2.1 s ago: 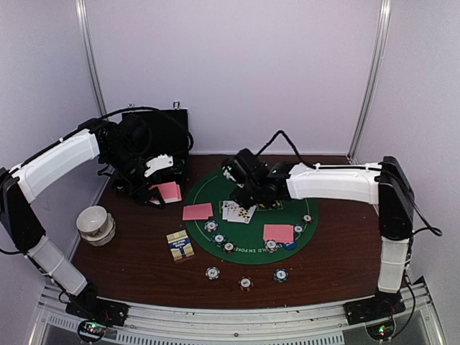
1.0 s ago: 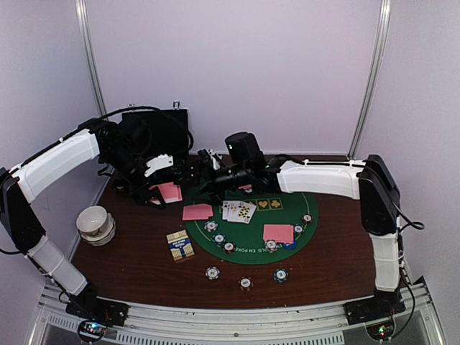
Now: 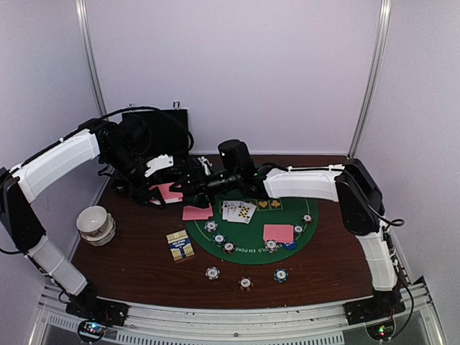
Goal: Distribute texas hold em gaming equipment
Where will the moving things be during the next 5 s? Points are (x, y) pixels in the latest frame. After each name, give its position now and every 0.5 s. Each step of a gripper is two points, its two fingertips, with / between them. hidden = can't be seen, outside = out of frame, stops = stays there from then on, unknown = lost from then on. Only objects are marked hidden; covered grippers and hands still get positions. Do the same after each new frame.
red-backed playing card: (166, 191) (168, 190) (170, 190) (172, 188) (217, 178) (257, 188) (268, 198) (266, 202) stops
robot's right gripper: (172, 189)/(180, 200) (182, 186)/(186, 193) (181, 184)/(183, 189) (180, 185)/(180, 185) (223, 175)/(223, 175) (264, 185)/(264, 185) (274, 195)/(274, 195) (275, 194)/(281, 197) (273, 183)/(287, 191) (227, 174)/(243, 185) (185, 186)/(199, 201)

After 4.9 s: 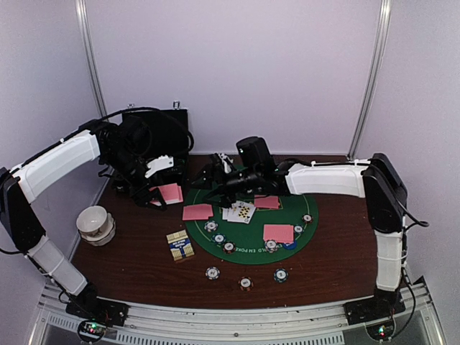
deck of red-backed cards: (166, 195) (166, 195) (166, 195) (166, 195) (166, 195) (166, 195) (166, 195) (166, 195) (166, 195) (166, 195) (165, 212)
red-backed playing card: (165, 193) (165, 193) (165, 193) (166, 193) (171, 192) (172, 191) (171, 191) (171, 191) (176, 189) (235, 182) (265, 199)
robot's left gripper: (165, 193)/(165, 209) (165, 193)/(166, 209) (165, 193)/(166, 209) (165, 193)/(166, 209) (165, 193)/(166, 209) (165, 193)/(166, 209) (165, 193)/(166, 209) (165, 193)/(165, 209) (165, 192)/(166, 208) (164, 193)/(166, 208) (163, 209)/(164, 224)
robot's right gripper: (188, 185)/(202, 200) (172, 183)/(183, 199) (163, 189)/(174, 205) (165, 194)/(173, 206) (176, 191)/(181, 199) (183, 188)/(185, 193) (180, 185)/(182, 190) (178, 189)/(179, 193) (185, 191)/(185, 191) (243, 180)/(243, 180) (274, 198)/(274, 198)

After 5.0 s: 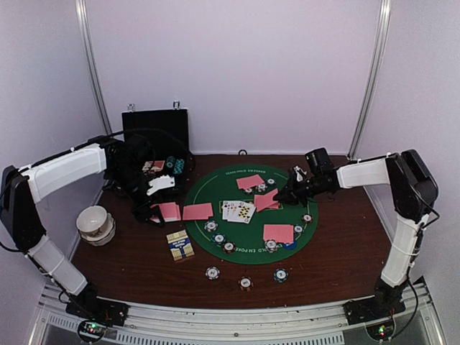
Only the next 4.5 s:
deck of red-backed cards: (165, 213) (165, 228) (153, 239) (150, 249) (154, 254) stops
red-backed playing card: (267, 200) (268, 206) (267, 210) stops
robot's left gripper: (163, 211)/(164, 225) (162, 226)/(162, 241) (150, 236)/(150, 251) (148, 246)/(147, 261) (153, 246)/(151, 268) (153, 216)/(156, 239) (140, 202)/(155, 218) (128, 196)/(147, 206) (117, 197)/(138, 203) (117, 195)/(138, 201)
robot's right gripper: (274, 199)/(274, 199) (276, 207)/(279, 210) (276, 198)/(286, 204) (277, 184)/(287, 190) (278, 179)/(291, 187) (288, 172)/(309, 182) (339, 186)/(366, 188) (359, 190)/(385, 196) (347, 186)/(372, 188) (343, 186)/(368, 187)

